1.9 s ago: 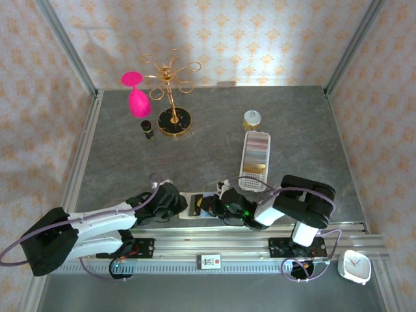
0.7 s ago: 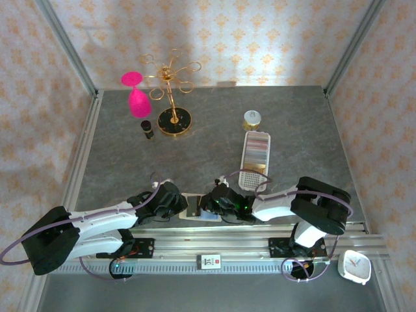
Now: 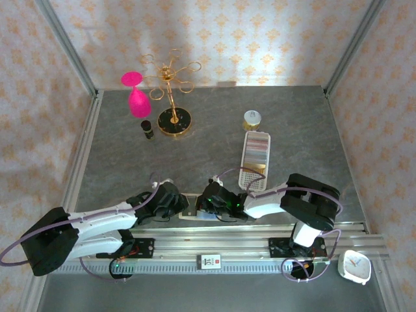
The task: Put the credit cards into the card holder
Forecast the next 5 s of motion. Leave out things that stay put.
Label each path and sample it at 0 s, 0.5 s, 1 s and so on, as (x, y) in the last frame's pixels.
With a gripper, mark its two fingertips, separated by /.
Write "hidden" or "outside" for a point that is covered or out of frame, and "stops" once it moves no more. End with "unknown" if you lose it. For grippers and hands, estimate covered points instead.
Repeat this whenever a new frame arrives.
robot's right gripper: (197, 203)/(197, 203) (200, 201)/(200, 201) (212, 202)/(216, 204) (207, 203)/(213, 205) (198, 202)/(204, 204) (192, 200)/(198, 203) (192, 197)/(198, 200) (207, 203)/(214, 205) (208, 201)/(215, 203) (209, 202)/(216, 204) (205, 202)/(212, 204)

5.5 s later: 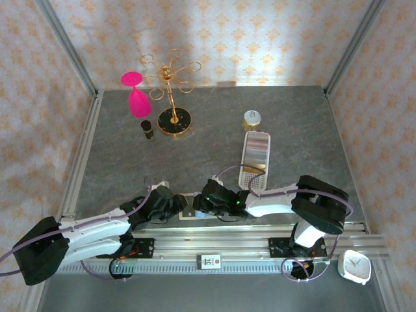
robot's right gripper: (195, 203)/(202, 205) (188, 204)/(196, 206) (188, 204)/(197, 207) (185, 199)/(192, 203) (190, 200)/(197, 204) (188, 195)/(194, 198) (189, 193)/(194, 196) (190, 191)/(196, 194) (189, 191)/(194, 193) (194, 192)/(194, 192) (206, 193)/(206, 193)

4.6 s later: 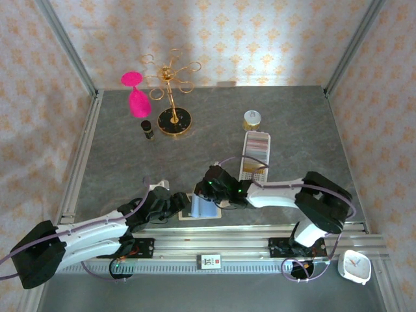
robot's left gripper: (180, 205)/(188, 199) (174, 201)/(182, 195) (189, 204)/(199, 200) (193, 206)/(200, 204) (194, 207)/(197, 206) stops
robot's right gripper: (196, 190)/(196, 190) (207, 193)/(207, 193) (208, 194)/(208, 194) (208, 194)/(208, 194) (207, 193)/(211, 194) (208, 194)/(213, 196) (201, 198)/(206, 201) (201, 200)/(205, 204) stops

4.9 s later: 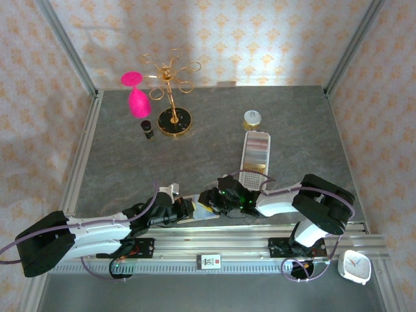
robot's left gripper: (195, 206)/(195, 206) (194, 207)/(197, 205) (184, 201)/(192, 196) (162, 195)/(171, 188) (166, 196)/(178, 189) (176, 201)/(187, 194) (176, 201)/(188, 194) (175, 203)/(186, 196) stops
robot's right gripper: (198, 201)/(203, 205) (199, 201)/(199, 201) (195, 197)/(198, 199) (182, 196)/(189, 201) (215, 146)/(228, 143) (252, 149)/(264, 128) (255, 158)/(260, 136) (250, 164)/(253, 141) (250, 173)/(251, 151) (251, 166)/(251, 152) (251, 164)/(251, 154)

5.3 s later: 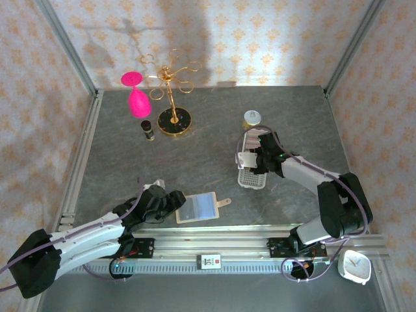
gold credit card: hidden hidden hidden hidden (254, 166) (255, 166) (252, 164) (247, 145) (242, 148) (235, 155) (228, 157)
robot's left gripper: (175, 205)/(185, 198) (175, 205)/(184, 198) (176, 205)/(184, 198) (176, 205)/(184, 198) (176, 205)/(184, 198) (176, 205)/(185, 198) (176, 204)/(185, 198) (183, 181)/(190, 174) (211, 171)/(218, 166) (222, 166)/(225, 161) (224, 162)/(224, 162)
robot's right gripper: (251, 164)/(251, 155) (251, 164)/(251, 156) (252, 164)/(252, 155) (252, 163)/(252, 155) (253, 162)/(253, 155) (253, 160)/(253, 155) (252, 159)/(252, 159) (247, 134)/(247, 133) (238, 148)/(238, 149) (236, 149)/(236, 149) (227, 152)/(227, 152)

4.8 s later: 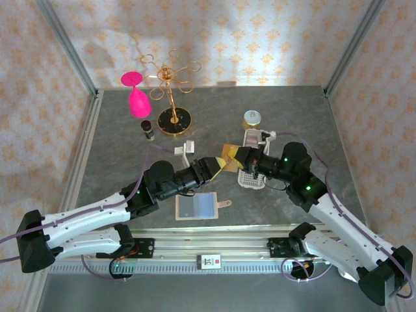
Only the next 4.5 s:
gold credit card: (231, 158) (223, 155) (221, 153) (215, 165) (213, 193) (211, 205) (204, 204) (202, 201) stops
robot's left gripper: (223, 164)/(225, 161) (219, 162)/(219, 162) (217, 159)/(217, 159) (208, 169)/(212, 161) (179, 199)/(192, 193) (175, 206)/(189, 203) (176, 208)/(188, 206) stops
robot's right gripper: (229, 153)/(229, 153) (230, 145)/(230, 150) (229, 146)/(229, 147) (223, 153)/(223, 153) (221, 199)/(221, 199) (214, 199)/(214, 199) (208, 198)/(208, 198) (205, 195)/(205, 195) (204, 195)/(204, 195) (205, 198)/(205, 198)

